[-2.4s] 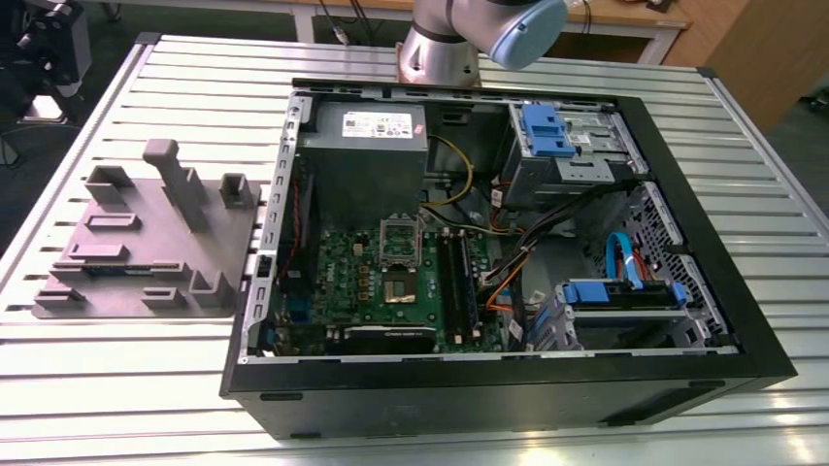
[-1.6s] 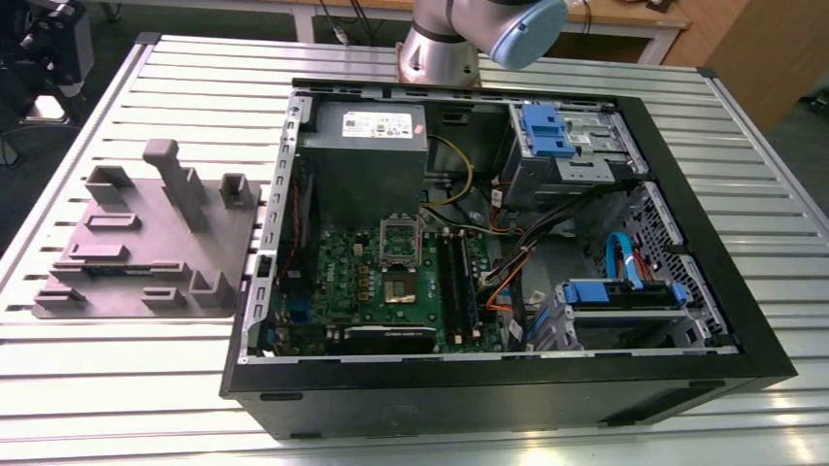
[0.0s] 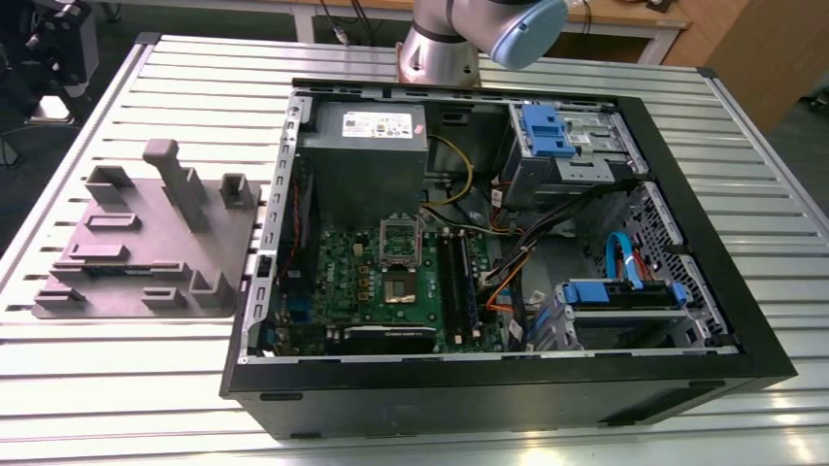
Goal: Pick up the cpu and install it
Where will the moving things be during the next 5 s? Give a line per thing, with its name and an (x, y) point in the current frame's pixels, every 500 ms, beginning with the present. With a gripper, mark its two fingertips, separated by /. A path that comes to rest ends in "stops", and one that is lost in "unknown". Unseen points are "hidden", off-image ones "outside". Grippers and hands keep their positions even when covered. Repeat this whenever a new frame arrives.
gripper: (87, 127)/(42, 126) (88, 127)/(43, 126) (89, 127)/(45, 126) (91, 127)/(46, 126) (92, 127)/(47, 126) (93, 127)/(49, 126) (99, 127)/(55, 126) (101, 127)/(56, 126) (101, 128)/(56, 127) stops

